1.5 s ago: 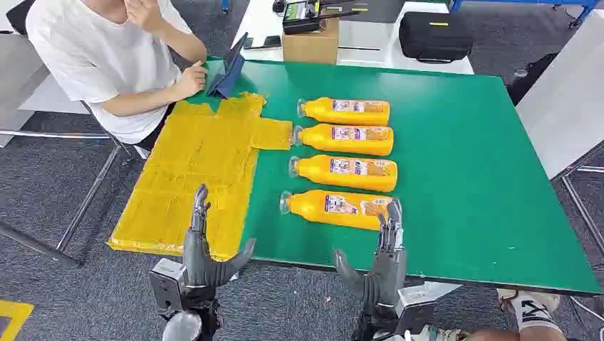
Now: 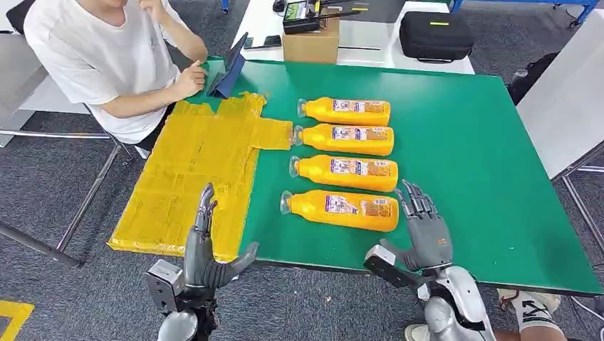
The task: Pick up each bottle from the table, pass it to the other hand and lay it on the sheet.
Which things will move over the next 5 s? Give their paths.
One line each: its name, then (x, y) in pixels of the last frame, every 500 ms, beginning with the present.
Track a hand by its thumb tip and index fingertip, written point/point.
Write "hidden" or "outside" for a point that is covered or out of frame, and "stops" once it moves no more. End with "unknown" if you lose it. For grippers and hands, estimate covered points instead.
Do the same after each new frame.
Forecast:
orange bottle: (343, 209) (343, 209) (343, 209) (343, 209) (343, 209) (338, 208) (338, 208) (321, 214) (312, 205) (303, 196) (292, 191)
left robot hand: (256, 244)/(210, 185) (260, 244)/(217, 183) (265, 244)/(223, 181) (266, 244)/(225, 181) (267, 242)/(225, 179) (265, 238)/(223, 175) (265, 236)/(223, 173) (263, 235)/(220, 173) (266, 242)/(241, 186) (268, 249)/(262, 200) (269, 254)/(278, 209)
right robot hand: (381, 242)/(396, 189) (376, 239)/(386, 189) (371, 236)/(376, 189) (368, 232)/(371, 187) (365, 231)/(363, 187) (363, 229)/(358, 196) (362, 229)/(356, 196) (349, 241)/(345, 206) (340, 237)/(342, 199) (331, 232)/(339, 191) (320, 231)/(333, 185)

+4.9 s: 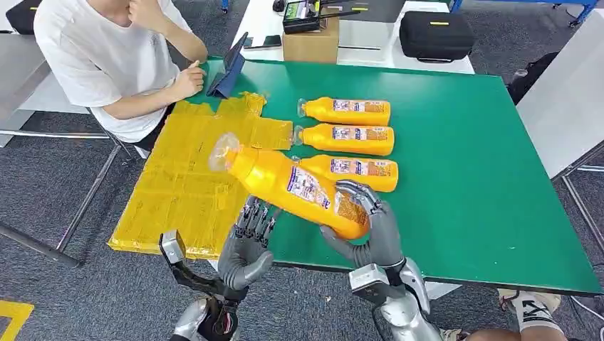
orange bottle: (296, 189) (277, 198) (257, 208) (238, 217) (238, 212) (240, 210) (244, 210) (250, 205) (252, 204) (247, 202) (230, 197)
left robot hand: (270, 254)/(279, 210) (263, 250)/(274, 205) (257, 246)/(269, 201) (250, 242)/(263, 196) (258, 232)/(244, 196) (252, 227)/(241, 193) (242, 226)/(249, 187) (254, 223)/(257, 179) (258, 224)/(256, 171) (242, 218)/(235, 165) (197, 200)/(185, 159)
right robot hand: (324, 229)/(337, 185) (305, 241)/(319, 188) (287, 252)/(301, 192) (269, 264)/(283, 195) (285, 270)/(306, 191) (332, 259)/(350, 178) (382, 239)/(392, 161) (368, 232)/(372, 159) (366, 231)/(369, 158) (367, 231)/(373, 162) (366, 231)/(384, 172)
human hand on the left: (197, 61)/(206, 72) (197, 61)/(206, 72) (197, 61)/(206, 72) (197, 61)/(206, 72) (197, 61)/(206, 72) (197, 61)/(206, 72) (197, 61)/(206, 72) (198, 61)/(206, 72) (199, 62)/(207, 73) (202, 83)/(212, 95) (207, 136)/(222, 147)
human hand on the right: (137, 3)/(130, 4) (137, 3)/(130, 4) (137, 3)/(130, 4) (137, 3)/(130, 4) (137, 3)/(130, 4) (137, 3)/(130, 4) (137, 3)/(130, 4) (138, 3)/(131, 4) (139, 3)/(132, 4) (143, 7)/(137, 11) (153, 19)/(146, 26)

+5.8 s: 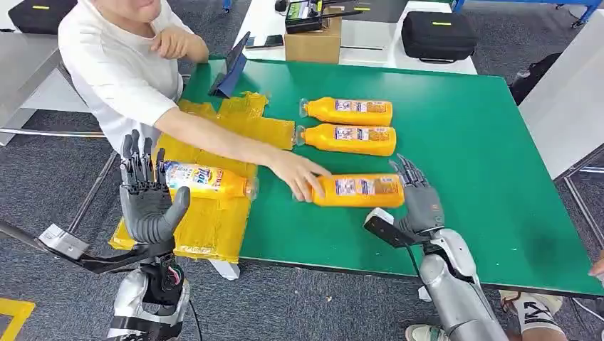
orange bottle: (196, 180) (196, 181) (195, 167) (195, 156) (195, 155) (195, 155) (195, 155) (195, 155) (195, 155) (195, 155) (197, 140)
orange bottle: (351, 190) (348, 210) (347, 218) (348, 218) (348, 218) (348, 218) (353, 215) (351, 213) (351, 213) (351, 213) (346, 213)
left robot hand: (185, 188)/(161, 149) (196, 184)/(173, 144) (202, 183)/(179, 142) (203, 183)/(180, 141) (200, 183)/(177, 141) (194, 186)/(172, 144) (181, 191)/(159, 150) (171, 195)/(147, 155) (165, 199)/(140, 158) (163, 201)/(137, 161) (165, 207)/(137, 167)
right robot hand: (372, 215)/(392, 162) (366, 205)/(386, 159) (352, 201)/(372, 152) (329, 213)/(341, 154) (322, 223)/(325, 164) (332, 227)/(331, 176) (343, 227)/(334, 178) (357, 229)/(346, 187) (368, 233)/(360, 192) (371, 235)/(366, 196) (367, 237)/(363, 200)
human hand on the left: (314, 175)/(331, 175) (234, 168)/(249, 166) (196, 154)/(211, 151) (192, 145)/(207, 141) (192, 144)/(207, 139) (192, 144)/(207, 139) (192, 144)/(208, 139) (192, 144)/(208, 139) (192, 144)/(208, 139) (192, 144)/(208, 139) (195, 128)/(210, 127)
human hand on the right: (158, 36)/(151, 47) (145, 13)/(142, 20) outside (144, 2)/(142, 0) (140, 2)/(135, 1) (132, 2)/(123, 3) (140, 1)/(131, 3) (144, 1)/(137, 3) stops

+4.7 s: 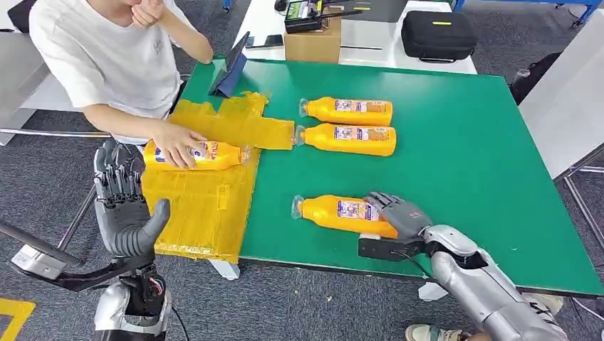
orange bottle: (195, 155) (199, 129) (203, 110) (206, 102) (206, 97) stops
orange bottle: (350, 214) (344, 213) (337, 196) (315, 176) (281, 196) (269, 219) (256, 228) (240, 227) (220, 209) (200, 192) (203, 191)
orange bottle: (346, 138) (346, 138) (346, 138) (347, 140) (349, 174) (349, 223) stops
left robot hand: (164, 201)/(137, 161) (166, 211)/(137, 171) (187, 227)/(158, 184) (229, 251)/(207, 198) (247, 260)/(233, 198) (250, 249)/(236, 193) (258, 254)/(254, 191) (257, 247)/(253, 188) (242, 225)/(224, 183) (228, 202)/(195, 178) (228, 204)/(206, 175)
right robot hand: (370, 235)/(364, 198) (365, 238)/(362, 201) (353, 232)/(362, 190) (325, 223)/(346, 174) (302, 240)/(314, 189) (294, 260)/(299, 207) (284, 268)/(287, 214) (281, 272)/(287, 215) (287, 273)/(305, 207) (292, 273)/(324, 199) (310, 266)/(334, 189)
human hand on the left: (192, 144)/(208, 139) (196, 117)/(211, 118) (223, 100)/(237, 105) (293, 109)/(308, 115) (342, 156)/(361, 162) (300, 174)/(315, 183) (196, 111)/(199, 119) (138, 79)/(136, 84) (151, 91)/(153, 95) (164, 104)/(169, 106) (166, 106)/(173, 108)
human hand on the right: (141, 4)/(133, 9) (145, 3)/(141, 4) (148, 3)/(146, 0) outside outside outside outside (169, 2)/(166, 1) (162, 2)/(158, 2) (154, 3)/(149, 3) (153, 3)/(148, 4)

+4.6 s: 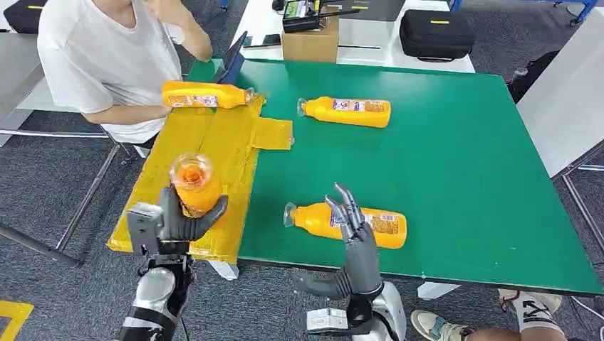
orange bottle: (196, 188) (204, 191) (212, 194) (219, 197) (218, 198) (217, 199) (212, 163) (206, 127) (204, 112) stops
orange bottle: (349, 224) (349, 224) (349, 224) (349, 224) (349, 224) (349, 224) (350, 222) (351, 219) (352, 216) (352, 213) (357, 209)
left robot hand: (225, 198)/(189, 177) (229, 205)/(210, 175) (234, 213)/(231, 172) (234, 212)/(242, 166) (212, 181)/(209, 145) (191, 149)/(176, 124) (180, 165)/(165, 135) (169, 181)/(153, 146) (162, 190)/(146, 153) (159, 193)/(141, 156) (156, 195)/(138, 158)
right robot hand: (293, 273)/(327, 198) (314, 264)/(336, 187) (335, 256)/(345, 176) (347, 248)/(351, 168) (328, 245)/(346, 173) (310, 241)/(342, 179) (325, 240)/(350, 185) (341, 240)/(359, 191) (349, 237)/(362, 194) (353, 234)/(362, 196) (361, 231)/(371, 196)
human hand on the left: (166, 106)/(173, 108) (166, 106)/(173, 108) (167, 106)/(173, 108) (169, 109)/(175, 111) (178, 119)/(184, 126) (187, 130)/(193, 141) (182, 117)/(190, 127) (177, 104)/(186, 113) stops
human hand on the right: (152, 3)/(147, 4) (153, 3)/(148, 4) (153, 3)/(149, 4) (153, 3)/(148, 5) (147, 2)/(140, 4) (141, 1)/(133, 3) (143, 1)/(135, 3) (145, 1)/(138, 4) stops

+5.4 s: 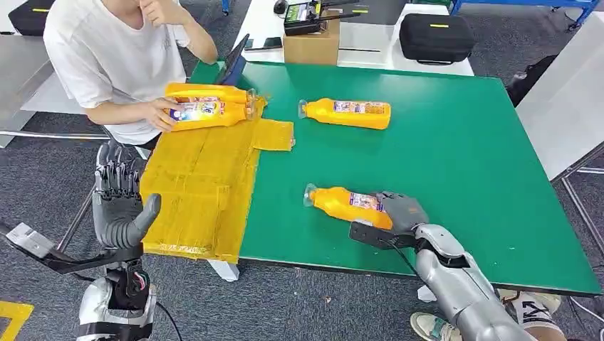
orange bottle: (361, 208) (343, 209) (341, 198) (319, 199) (252, 230) (245, 231) (245, 221) (231, 196) (221, 185) stops
orange bottle: (346, 111) (346, 111) (346, 111) (346, 111) (345, 128) (340, 198) (337, 216) (336, 219) stops
left robot hand: (156, 195)/(137, 159) (217, 217)/(179, 160) (264, 253)/(239, 187) (294, 274)/(278, 200) (286, 258)/(271, 189) (280, 253)/(268, 191) (277, 242)/(261, 195) (250, 226)/(224, 188) (224, 206)/(219, 168) (221, 203)/(224, 165) (225, 205)/(228, 167)
right robot hand: (368, 230)/(375, 195) (353, 240)/(360, 200) (346, 231)/(362, 188) (326, 234)/(341, 186) (279, 268)/(274, 208) (272, 271)/(266, 210) (264, 284)/(263, 200) (256, 318)/(237, 221) (263, 326)/(228, 229) (269, 319)/(232, 225) (274, 311)/(237, 220)
human hand on the left: (175, 100)/(183, 108) (174, 98)/(181, 107) (190, 91)/(201, 99) (248, 84)/(264, 86) (332, 105)/(350, 103) (325, 170)/(341, 180) (302, 145)/(316, 152) (210, 85)/(224, 102) (197, 80)/(210, 98) stops
human hand on the right: (146, 2)/(140, 6) (145, 1)/(139, 4) (155, 2)/(150, 5) (170, 2)/(166, 4) (193, 1)/(189, 3) (199, 3)/(197, 8) (187, 3)/(183, 8) (162, 3)/(157, 9) (157, 3)/(152, 8) (152, 2)/(150, 7) (146, 1)/(147, 7)

